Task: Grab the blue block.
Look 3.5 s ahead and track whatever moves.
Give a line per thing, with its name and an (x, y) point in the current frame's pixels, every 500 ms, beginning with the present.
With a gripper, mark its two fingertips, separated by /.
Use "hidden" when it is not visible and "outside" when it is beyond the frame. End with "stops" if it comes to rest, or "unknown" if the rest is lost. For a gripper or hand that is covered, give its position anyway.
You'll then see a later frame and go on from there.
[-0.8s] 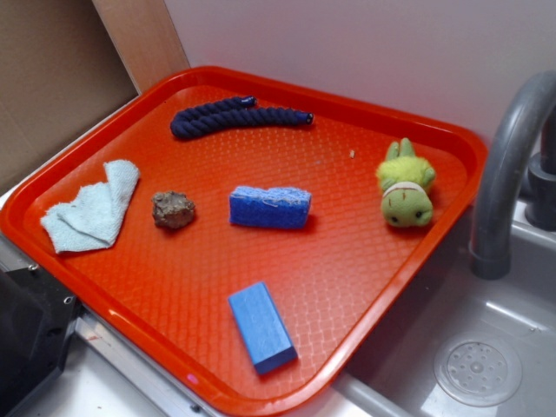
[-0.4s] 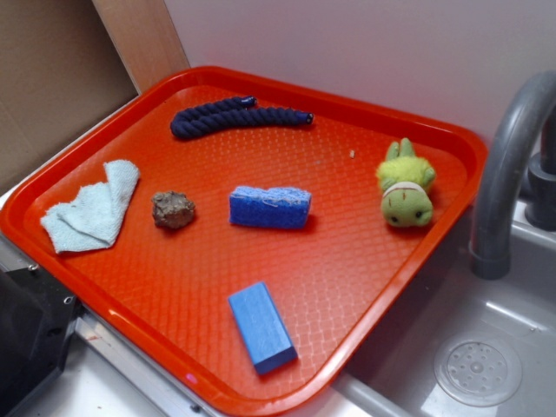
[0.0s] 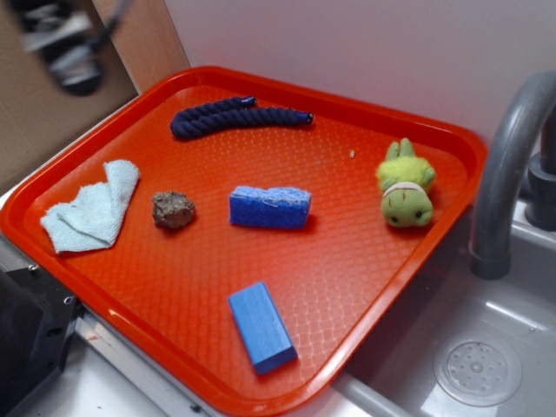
blue wooden block: (262, 328) (262, 328) (262, 328) (262, 328) (262, 328) (270, 321) (231, 246) (175, 163)
robot's right gripper: (67, 21)/(90, 69) (216, 95)/(189, 177) (256, 192)/(173, 256) (296, 270)/(215, 318) (304, 309)/(231, 357) (296, 309)/(247, 348) (266, 261)/(233, 304) (189, 147)/(184, 186)

